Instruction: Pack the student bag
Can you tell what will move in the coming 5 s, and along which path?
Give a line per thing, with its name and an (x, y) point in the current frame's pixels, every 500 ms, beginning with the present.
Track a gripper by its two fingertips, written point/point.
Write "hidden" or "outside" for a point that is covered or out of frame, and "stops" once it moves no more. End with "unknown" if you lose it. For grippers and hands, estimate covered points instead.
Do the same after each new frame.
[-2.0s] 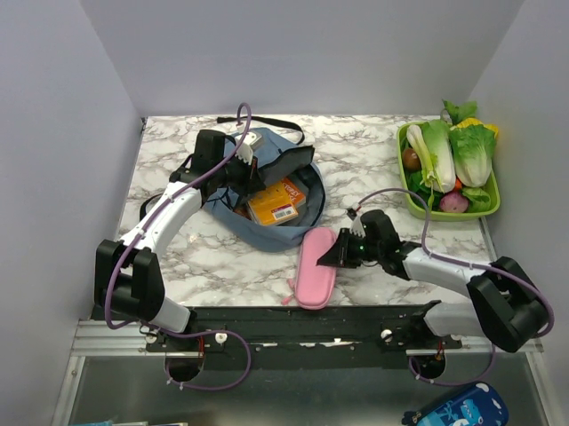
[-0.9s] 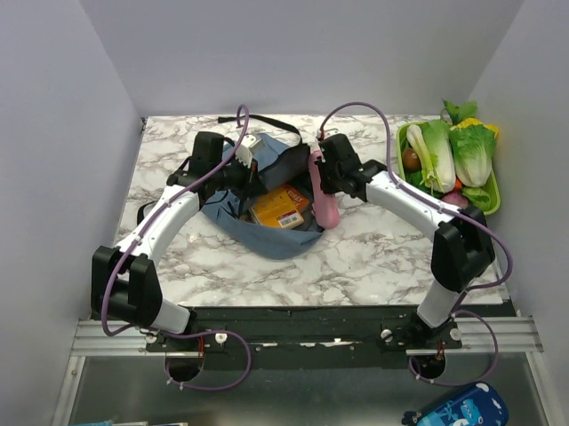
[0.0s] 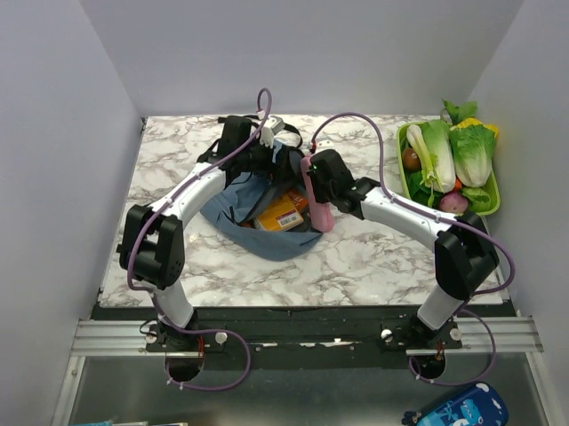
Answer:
blue backpack: (263, 200) (262, 201) (262, 199) (258, 197) (256, 202) (256, 208) (263, 211) (266, 212) stops
pink pencil case: (318, 194) (317, 194) (313, 197) (306, 197) (300, 201) (293, 210) (302, 219) (305, 222) (307, 223) (305, 220) (298, 208)
orange book with barcode: (276, 210) (276, 210) (271, 209) (269, 207) (264, 213) (261, 220) (266, 222) stops
robot's left gripper: (275, 168)/(295, 176) (282, 164)/(282, 164) (297, 153)/(297, 153) (297, 150)/(297, 150) (294, 163)/(294, 163) (295, 167)/(295, 167) (297, 169)/(297, 169) (302, 175)/(302, 175) (302, 179)/(302, 179) (302, 179)/(302, 179) (303, 185)/(303, 185)
robot's right gripper: (316, 191)/(319, 190) (315, 192)/(317, 191) (309, 195)/(312, 194) (303, 195)/(305, 194) (296, 194)/(303, 191) (276, 204)/(293, 197) (291, 208)/(309, 204) (298, 197)/(302, 197) (324, 230)/(324, 230) (319, 258)/(319, 258) (311, 216)/(311, 216)

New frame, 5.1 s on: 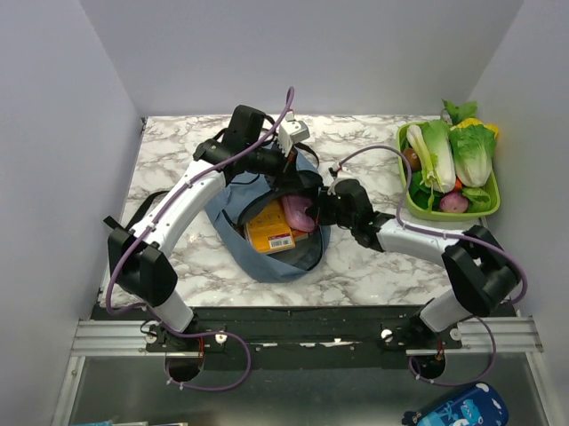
pink pencil case: (297, 205) (300, 204) (299, 201) (291, 189) hidden hidden hidden hidden hidden hidden hidden
robot's left gripper: (304, 186)/(304, 186) (305, 186)/(305, 186) (305, 184)/(305, 184) (285, 163)/(297, 176) (241, 151)/(257, 167) (182, 175)/(202, 177) (176, 188)/(196, 186) (173, 187)/(192, 186) (174, 189)/(192, 189) (174, 190)/(191, 190) (190, 205)/(209, 208)
robot's right gripper: (307, 210)/(307, 210) (322, 219)/(322, 219) (305, 231)/(305, 231) (296, 216)/(301, 215) (331, 204)/(337, 201) (244, 220)/(256, 212) (226, 228)/(237, 220) (220, 230)/(230, 223) (216, 225)/(223, 221) (218, 221)/(218, 221) (222, 221)/(222, 221)

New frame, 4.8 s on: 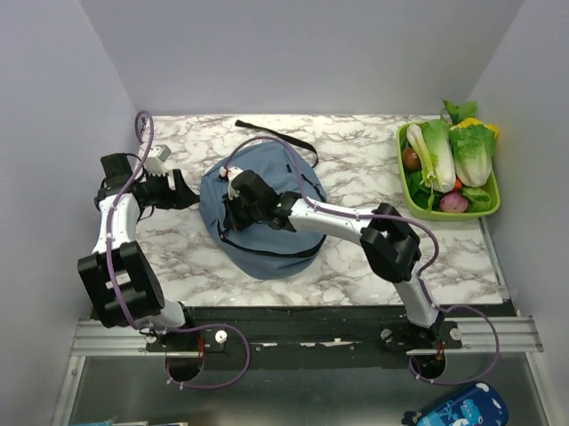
robot's left gripper: (181, 196)/(199, 198) (202, 205)/(221, 210) (212, 206)/(226, 211) (221, 211)/(221, 211) (220, 196)/(220, 196) (216, 189)/(216, 189) (211, 185)/(230, 194) (253, 230)/(257, 257) (255, 230)/(257, 258) (262, 245)/(262, 247) (261, 243)/(261, 243)
robot's right gripper: (224, 225)/(224, 225) (223, 223)/(223, 223) (224, 224)/(224, 224) (224, 225)/(224, 225) (236, 232)/(236, 232) (264, 244)/(264, 244) (269, 248)/(269, 248) (275, 246)/(275, 246) (280, 244)/(280, 244) (285, 239)/(285, 239) (310, 225)/(310, 225)

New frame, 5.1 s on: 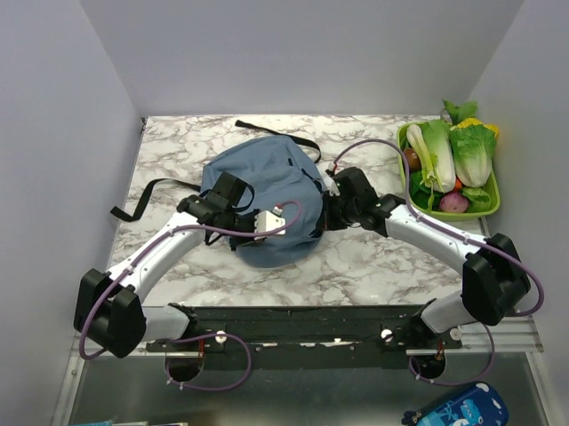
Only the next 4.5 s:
robot's left gripper: (259, 245)/(259, 245) (257, 246)/(257, 247) (270, 213)/(276, 232) (309, 223)/(317, 240) (310, 236)/(316, 245) (312, 238)/(312, 238) (311, 251)/(311, 251) (309, 254)/(309, 254) (303, 224)/(310, 253) (234, 186)/(257, 200)
robot's right gripper: (319, 223)/(319, 223) (336, 191)/(336, 191) (332, 215)/(332, 215) (331, 212)/(331, 212) (335, 207)/(335, 207) (336, 204)/(336, 204) (332, 186)/(332, 186) (329, 185)/(329, 185) (341, 166)/(353, 169) (344, 183)/(359, 185)

